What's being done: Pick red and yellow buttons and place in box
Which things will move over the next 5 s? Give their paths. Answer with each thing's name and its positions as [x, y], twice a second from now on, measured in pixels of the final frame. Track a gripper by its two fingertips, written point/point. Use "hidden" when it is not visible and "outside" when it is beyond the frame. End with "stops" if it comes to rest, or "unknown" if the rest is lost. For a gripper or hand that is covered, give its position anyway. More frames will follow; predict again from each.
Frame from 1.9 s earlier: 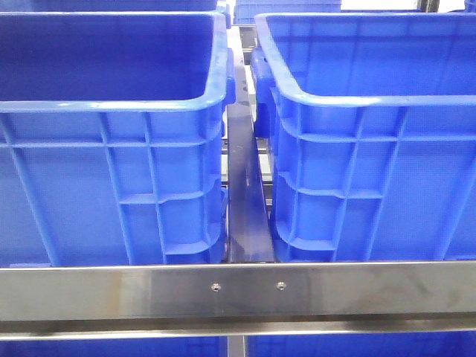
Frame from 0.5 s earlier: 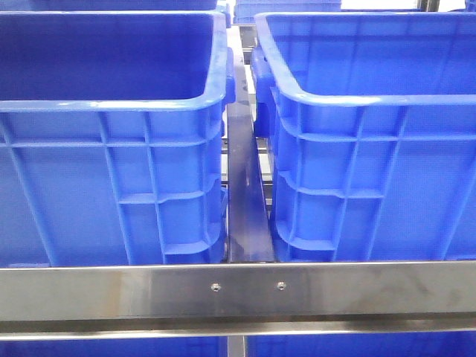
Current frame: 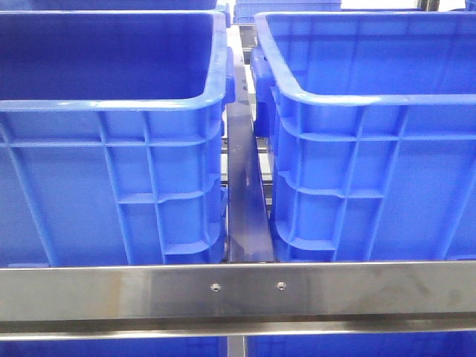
red push button: hidden hidden hidden hidden [145, 11] [191, 12] [201, 13] stops
left gripper: outside outside outside outside [164, 21]/[145, 11] [216, 22]/[195, 12] [227, 22]/[205, 12] [227, 22]/[205, 12] [227, 22]/[205, 12] [227, 22]/[205, 12] [238, 25]/[197, 15]

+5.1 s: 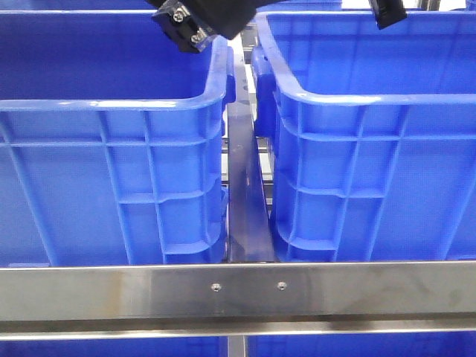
red push button: [201, 13] [335, 0] [354, 38] [372, 76] [388, 106] [382, 106] stops
left gripper: [241, 26]/[195, 16] [234, 33]/[187, 28] [230, 36]/[185, 30] [226, 40]/[183, 33] [223, 43]/[181, 34] [223, 43]/[181, 34] [207, 45]/[161, 36] [125, 54]/[61, 44] [76, 75]/[6, 66] [77, 114]/[16, 107] [78, 152]/[26, 149]
right gripper: [225, 0]/[242, 4] outside outside outside [370, 89]/[394, 95] [362, 74]/[404, 80] [374, 32]/[405, 39] outside outside outside outside

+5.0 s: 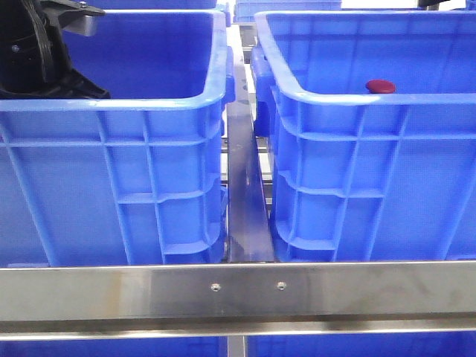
yellow push button: hidden hidden [88, 39] [162, 12] [196, 1] [199, 1] [197, 2] [196, 2] [300, 15] [431, 32] [463, 80]
left gripper: [78, 152]/[26, 149] [58, 152]/[33, 149] [103, 43]/[82, 33] [180, 12]/[160, 9] [216, 0]/[195, 0] [219, 0]/[198, 0] [217, 1]/[196, 0] [214, 2]/[194, 0] outside outside outside
right gripper: outside outside outside outside outside outside outside outside outside [454, 10]/[475, 18] [454, 55]/[475, 63]

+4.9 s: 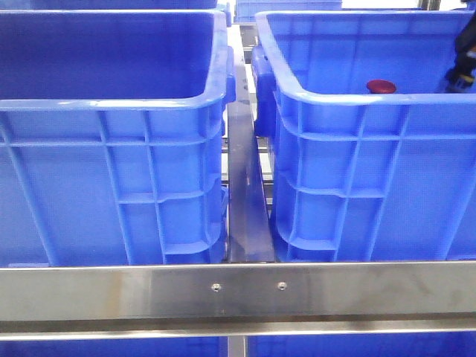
yellow push button: [464, 76] [457, 98] [450, 106] stops
right gripper: [457, 49]/[475, 58] [440, 77]/[475, 82] [428, 77]/[471, 84] outside outside outside outside outside outside outside outside

